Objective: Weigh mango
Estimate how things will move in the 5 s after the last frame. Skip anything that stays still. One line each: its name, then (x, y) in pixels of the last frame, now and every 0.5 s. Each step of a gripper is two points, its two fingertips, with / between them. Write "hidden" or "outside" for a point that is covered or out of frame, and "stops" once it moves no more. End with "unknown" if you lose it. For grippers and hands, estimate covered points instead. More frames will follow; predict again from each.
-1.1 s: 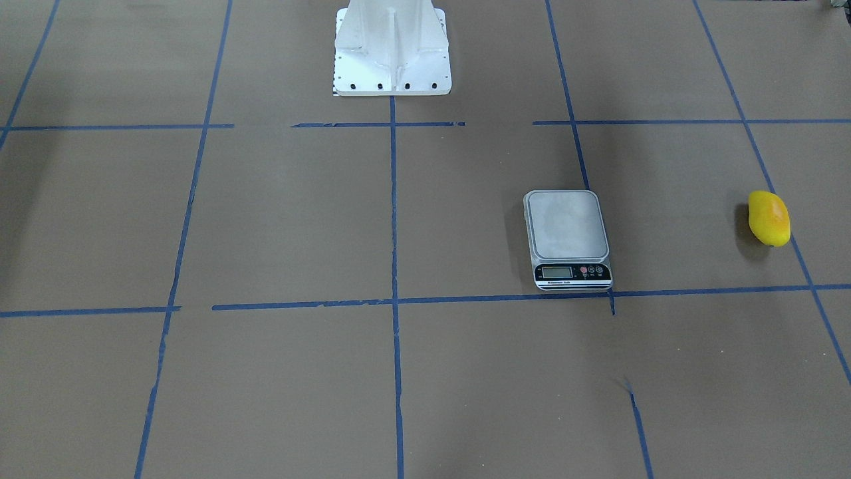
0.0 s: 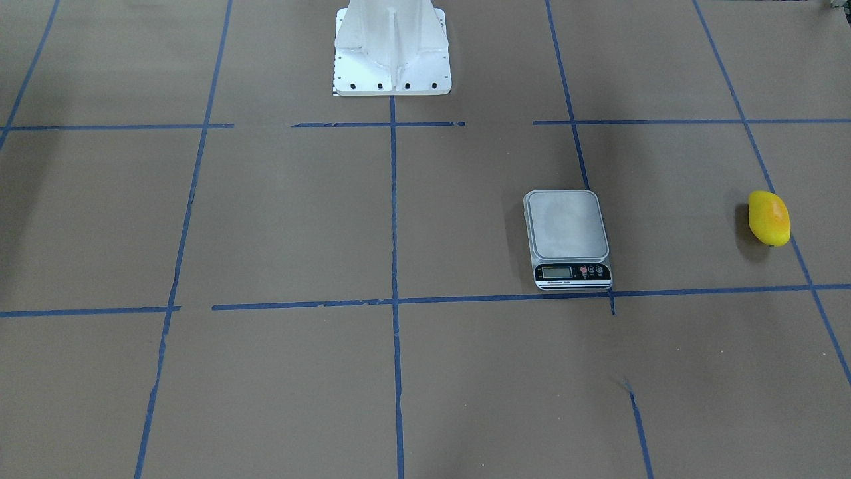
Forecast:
yellow mango: (769, 218) (769, 218) (769, 218) (769, 218) (769, 218) (769, 218) (766, 218) (742, 216) (672, 214) (602, 211) (579, 213)
robot's left gripper: outside outside/(836, 189) (844, 212)/(798, 202) (825, 216)/(781, 206) (803, 218)/(761, 207) (793, 225)/(752, 213) (785, 224)/(751, 215) (762, 220)/(735, 212) (692, 208)/(666, 202) (599, 210)/(573, 205) (585, 219)/(559, 215)

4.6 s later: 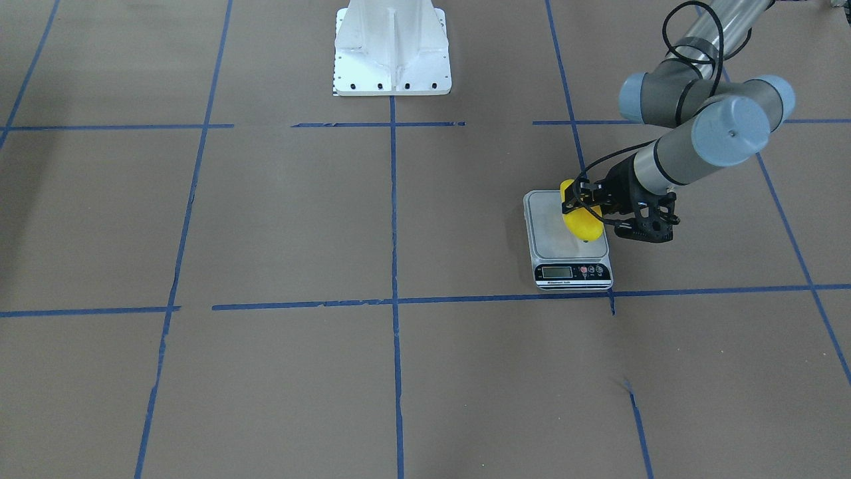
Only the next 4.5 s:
robot's left gripper: (591, 213)/(565, 208) (584, 221)/(558, 216) (591, 220)/(554, 214) (653, 205)/(613, 199) (778, 178)/(737, 170) outside/(817, 152) outside/(839, 141) outside outside outside

